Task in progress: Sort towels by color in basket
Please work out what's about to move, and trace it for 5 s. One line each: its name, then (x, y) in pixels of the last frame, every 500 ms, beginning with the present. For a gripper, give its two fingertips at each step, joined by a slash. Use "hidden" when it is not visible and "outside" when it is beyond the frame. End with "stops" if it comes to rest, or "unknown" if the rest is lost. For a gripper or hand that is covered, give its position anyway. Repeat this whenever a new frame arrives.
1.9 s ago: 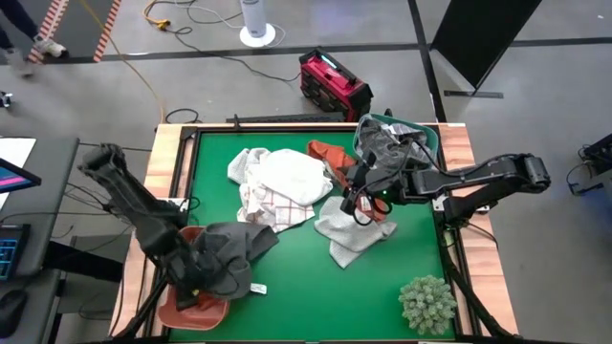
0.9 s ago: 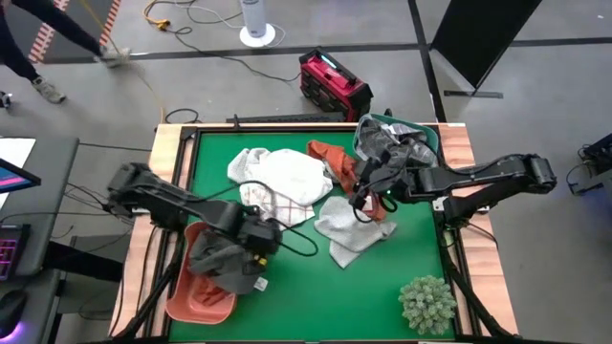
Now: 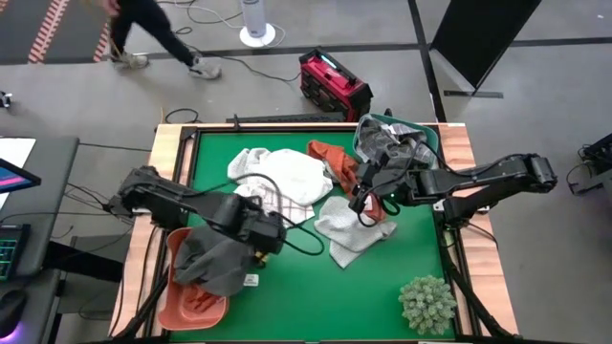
dark gray towel: (216, 257) (216, 255) (216, 255) (215, 255) (212, 253) (213, 252) (223, 256) (209, 269) (200, 274) (208, 276) (214, 277)
orange basket: (197, 278) (197, 278) (197, 278) (197, 278) (197, 278) (198, 277) (205, 274) (205, 274) (205, 274) (210, 274) (213, 274)
robot's left gripper: (261, 230)/(262, 246) (259, 235)/(258, 250) (257, 242)/(256, 256) (244, 236)/(242, 250) (230, 230)/(228, 243) (236, 239)/(236, 239) (231, 251)/(231, 251) (199, 263)/(199, 263) (202, 264)/(202, 264) (224, 264)/(224, 266) (211, 260)/(210, 265)

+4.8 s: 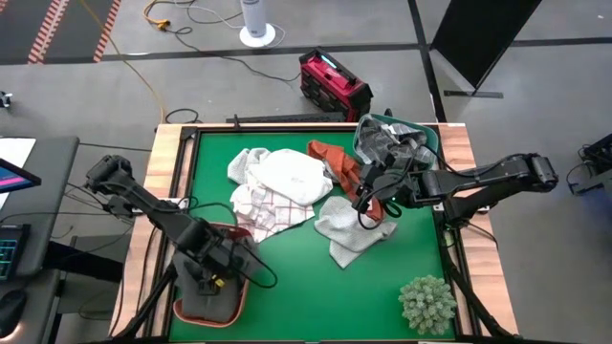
dark gray towel: (212, 277) (215, 277) (218, 276) (218, 276) (219, 275) (221, 272) (222, 273) (220, 277) (220, 279) (223, 280) (224, 281)
robot's left gripper: (222, 269)/(221, 274) (190, 258)/(189, 262) (169, 263)/(167, 270) (175, 254)/(170, 270) (183, 256)/(177, 266) (189, 258)/(188, 259) (236, 256)/(235, 256) (240, 257)/(240, 259) (251, 257)/(249, 271) (241, 254)/(238, 269) (202, 255)/(203, 269)

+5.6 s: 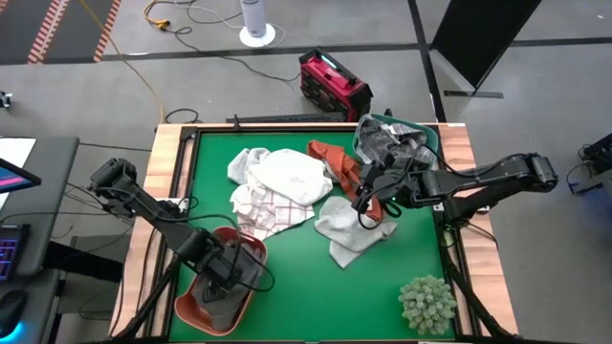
robot's left gripper: (218, 270)/(218, 282) (234, 266)/(234, 267) (230, 253)/(231, 262) (245, 251)/(244, 262) (258, 259)/(256, 270) (251, 265)/(250, 275) (238, 248)/(240, 258) (234, 246)/(237, 255) (237, 234)/(238, 244) (242, 192)/(245, 201) (250, 193)/(254, 201)

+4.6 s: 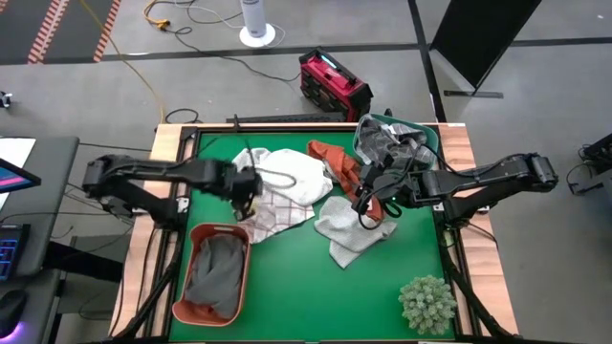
white checkered towel: (272, 207) (270, 211) (272, 217) (275, 223) (281, 224) (278, 225) (274, 225) (290, 212) (307, 198) (330, 178) (388, 117)
off-white towel: (256, 170) (257, 172) (258, 181) (261, 190) (269, 194) (270, 194) (268, 195) (268, 197) stops
white towel: (294, 176) (293, 177) (291, 184) (290, 191) (292, 192) (289, 193) (286, 189) (293, 188) (301, 188) (309, 187) (316, 183)
robot's left gripper: (242, 189)/(246, 198) (251, 194)/(254, 202) (261, 211)/(261, 212) (275, 209)/(275, 209) (279, 187)/(279, 187) (279, 201)/(279, 201) (284, 196)/(284, 196) (279, 177)/(279, 177) (268, 161)/(270, 175) (270, 177)/(272, 193) (293, 192)/(294, 207)
robot's right gripper: (345, 180)/(352, 168) (346, 180)/(353, 168) (346, 180)/(353, 168) (342, 186)/(347, 174) (303, 208)/(306, 191) (285, 214)/(287, 184) (260, 214)/(264, 187) (256, 214)/(256, 208) (278, 213)/(279, 212) (332, 160)/(333, 159) (400, 92)/(401, 92)

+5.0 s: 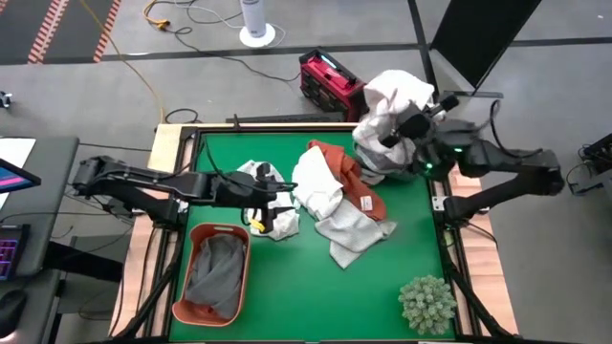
white checkered towel: (392, 113) (388, 146) (393, 154) (394, 155) (394, 157) stops
robot's right gripper: (401, 93)/(402, 92) (386, 127)/(387, 126) (387, 148)/(388, 147) (380, 162)/(384, 158) (387, 156)/(396, 148) (395, 144)/(406, 134) (387, 150)/(398, 140) (386, 168)/(397, 161) (381, 134)/(393, 127) (360, 167)/(368, 155) (360, 184)/(369, 173)

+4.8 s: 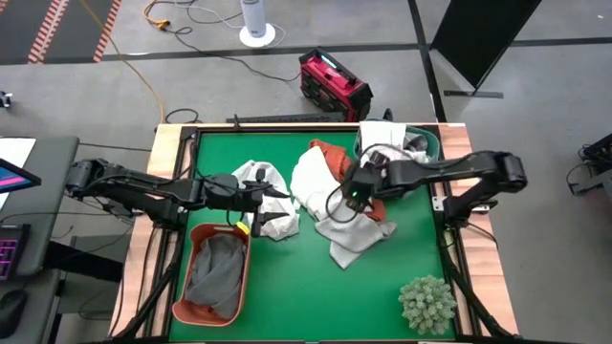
white checkered towel: (390, 159) (390, 159) (392, 158) (396, 157) (399, 157) (400, 157) (401, 157) (400, 156) (400, 152) stops
robot's left gripper: (290, 200)/(289, 215) (290, 200)/(289, 216) (289, 201)/(288, 216) (289, 201)/(288, 216) (289, 202)/(288, 217) (288, 202)/(287, 218) (288, 202)/(287, 218) (287, 203)/(286, 219) (278, 199)/(277, 214) (273, 198)/(271, 213) (263, 194)/(262, 210)
robot's right gripper: (353, 183)/(360, 171) (372, 181)/(380, 171) (381, 175)/(381, 174) (413, 132)/(413, 132) (406, 148)/(407, 148) (409, 160)/(411, 158) (408, 144)/(410, 142) (406, 150)/(413, 140) (378, 171)/(385, 152) (369, 193)/(368, 176) (378, 186)/(374, 174)

